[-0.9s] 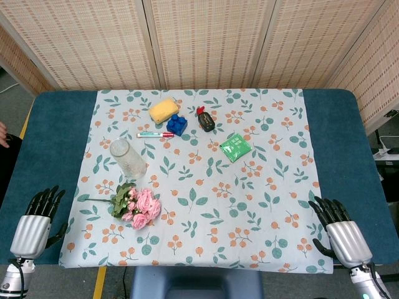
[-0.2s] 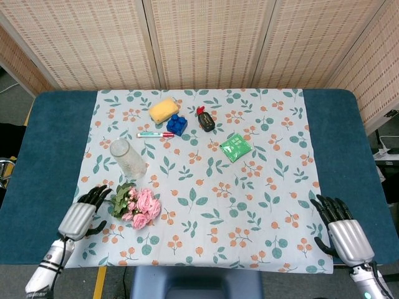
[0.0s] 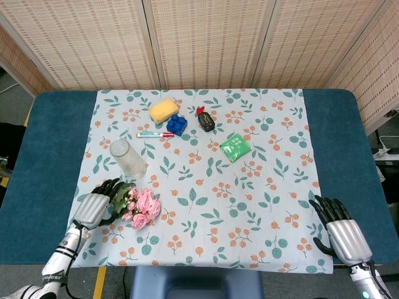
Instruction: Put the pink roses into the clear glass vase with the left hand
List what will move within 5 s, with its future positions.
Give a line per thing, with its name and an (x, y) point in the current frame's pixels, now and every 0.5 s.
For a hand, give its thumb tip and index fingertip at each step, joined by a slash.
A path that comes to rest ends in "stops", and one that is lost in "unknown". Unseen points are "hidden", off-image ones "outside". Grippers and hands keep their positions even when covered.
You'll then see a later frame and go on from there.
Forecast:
pink rose bouquet: (133, 206) (133, 206) (138, 199) (88, 141) (73, 104) (104, 105) (118, 124) (133, 149) (100, 155) (106, 161) (129, 145)
left robot hand: (117, 215)/(124, 182) (127, 215)/(139, 185) (133, 211)/(129, 189) (95, 158)/(97, 143) (86, 125)/(90, 114) (114, 126)/(114, 115) (121, 143)/(118, 120) (122, 164)/(117, 116) (110, 174)/(102, 132) (116, 183)/(104, 138) (128, 171)/(114, 135)

